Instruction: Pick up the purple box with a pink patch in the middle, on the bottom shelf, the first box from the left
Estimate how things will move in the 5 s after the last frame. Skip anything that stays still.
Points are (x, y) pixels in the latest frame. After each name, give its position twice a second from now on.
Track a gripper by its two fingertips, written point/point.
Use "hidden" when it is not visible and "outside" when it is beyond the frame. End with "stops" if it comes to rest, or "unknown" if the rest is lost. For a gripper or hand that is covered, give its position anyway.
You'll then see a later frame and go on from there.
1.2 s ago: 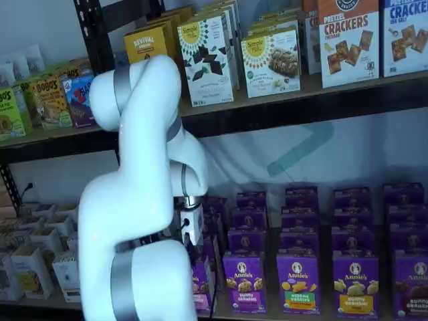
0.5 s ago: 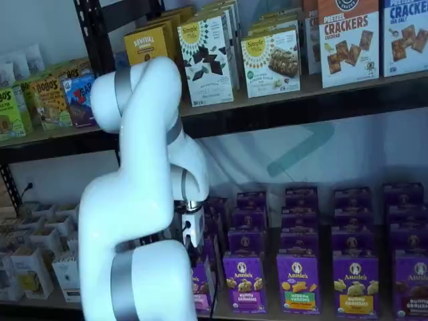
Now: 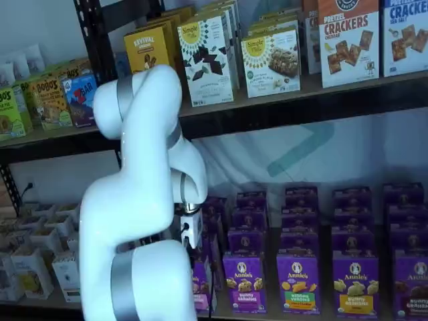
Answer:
gripper: (191, 265)/(199, 245) (191, 267)/(199, 248) (192, 270)/(199, 251) (193, 275)/(200, 256) (194, 281)/(201, 262) (196, 282)/(202, 263) (198, 281)/(203, 267) (198, 280)/(202, 268) (199, 279)/(202, 270) stops

